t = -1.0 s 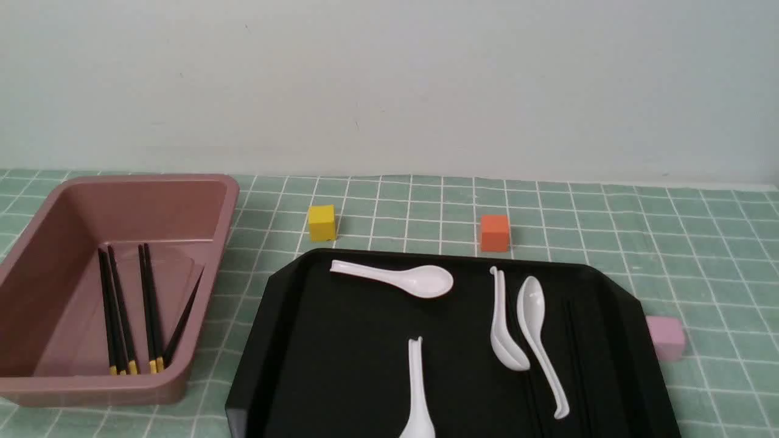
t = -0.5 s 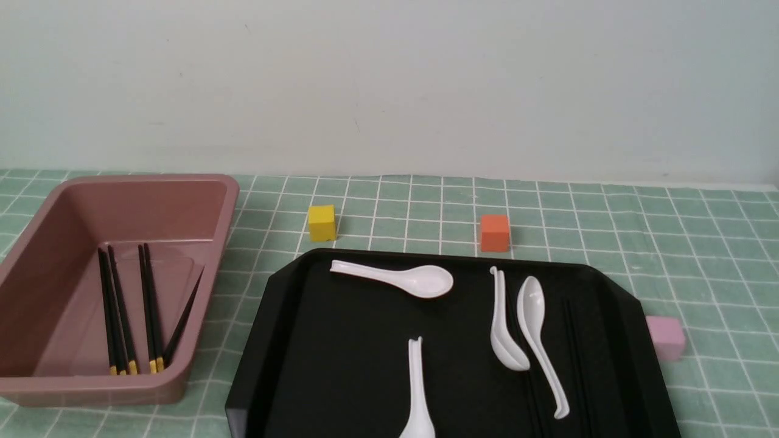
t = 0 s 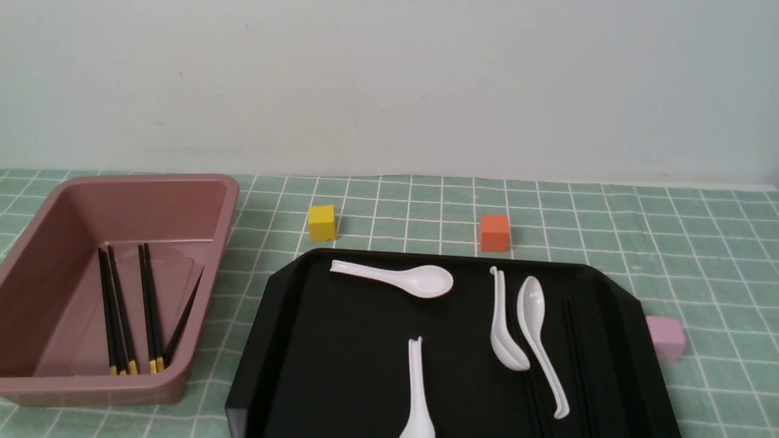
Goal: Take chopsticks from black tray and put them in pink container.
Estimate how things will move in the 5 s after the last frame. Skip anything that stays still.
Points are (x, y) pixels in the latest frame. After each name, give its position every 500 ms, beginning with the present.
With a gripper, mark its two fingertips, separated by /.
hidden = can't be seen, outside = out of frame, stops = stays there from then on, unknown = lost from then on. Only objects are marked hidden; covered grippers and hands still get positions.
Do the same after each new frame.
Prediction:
black chopstick with gold end: (529, 375) (529, 375) (529, 375) (529, 375) (529, 375) hidden hidden (536, 296) (285, 183) (87, 228) (80, 307)
black chopstick with gold end: (536, 375) (536, 375) (536, 375) (536, 375) (536, 375) hidden hidden (542, 294) (290, 181) (119, 224) (151, 299)
white spoon with hooked handle: (505, 326) (505, 326) (505, 326) (505, 326) (505, 326) (505, 326) (447, 324) (449, 330) (442, 326) (451, 331) (443, 326)
white soup spoon: (417, 402) (417, 402) (417, 402) (417, 402) (417, 402) (417, 402) (414, 403) (407, 406) stops
robot's right gripper: outside outside outside (704, 331)/(705, 332) outside outside outside (580, 435)/(599, 433) (259, 239)/(276, 238) (101, 291)/(130, 283) (222, 209)/(223, 208)

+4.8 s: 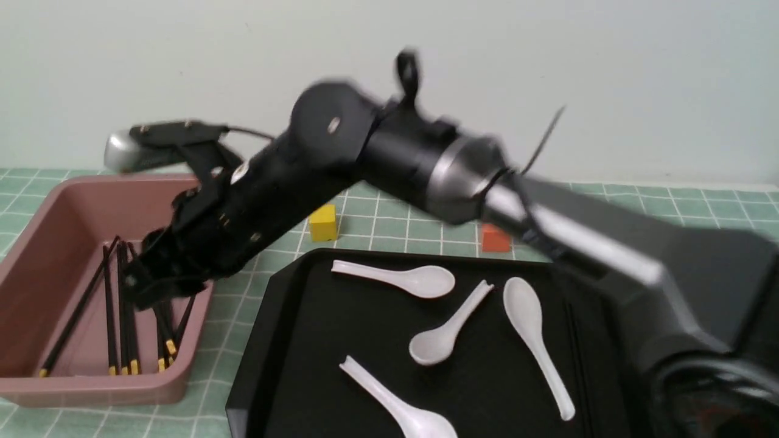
robot's right gripper: (125, 297)/(148, 287) outside outside outside outside outside outside outside stops

